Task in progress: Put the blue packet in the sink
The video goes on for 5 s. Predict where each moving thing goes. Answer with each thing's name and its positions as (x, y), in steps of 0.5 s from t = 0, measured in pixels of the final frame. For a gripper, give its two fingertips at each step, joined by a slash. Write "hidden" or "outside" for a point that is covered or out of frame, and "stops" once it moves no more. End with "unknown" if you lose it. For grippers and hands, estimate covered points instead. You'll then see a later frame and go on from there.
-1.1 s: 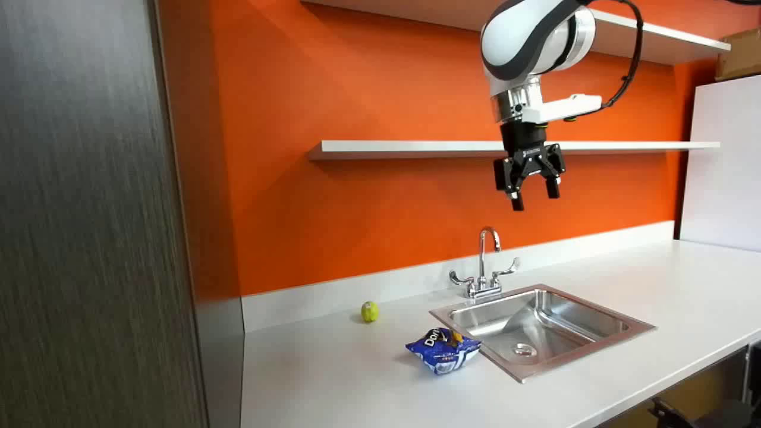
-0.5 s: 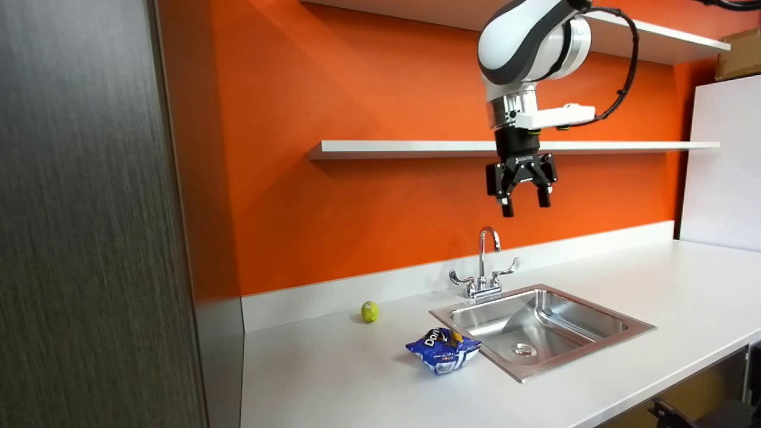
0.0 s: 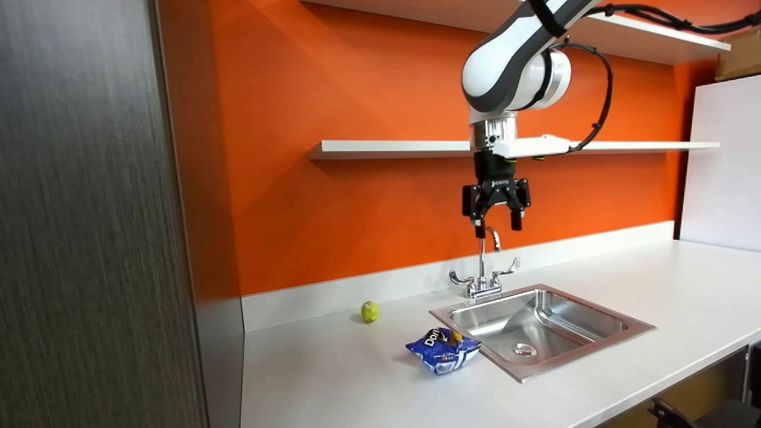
blue Doritos packet: (444, 351) (444, 351) (444, 351) (444, 351) (444, 351) (444, 351) (444, 351) (448, 350) (452, 347) (448, 337) (449, 313)
gripper: (515, 229)/(484, 237) (496, 255)/(466, 265) (485, 281)/(455, 290) (472, 298)/(443, 308) (469, 315)/(440, 326) (468, 324)/(440, 336) (469, 329)/(441, 341) (465, 338)/(448, 345) (456, 339)/(456, 339) (453, 330)/(452, 330) (451, 305)/(451, 305)

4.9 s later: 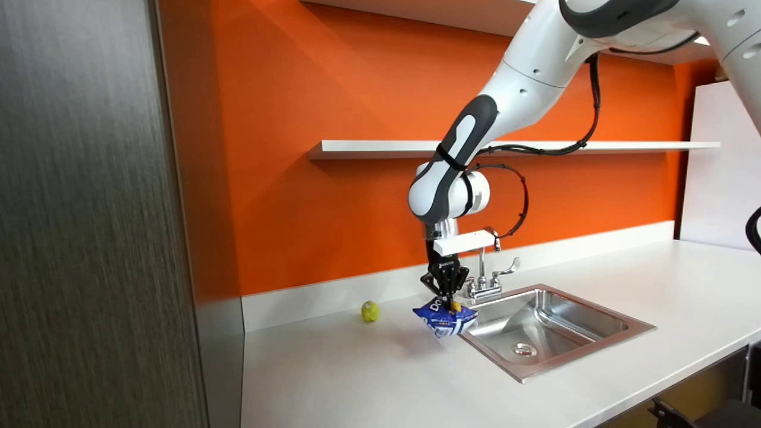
blue Doritos packet: (445, 316) (460, 303) (493, 295) (509, 315) (524, 335) (523, 345) (522, 354) stops
gripper: (450, 310)/(450, 310) (464, 297)/(464, 297) (497, 290)/(497, 290) (520, 304)/(520, 304) (527, 328)/(527, 328) (528, 344)/(528, 344) (532, 352)/(527, 353) (536, 342)/(514, 347) (531, 327)/(501, 334) (531, 320)/(500, 328) (544, 313)/(513, 325)

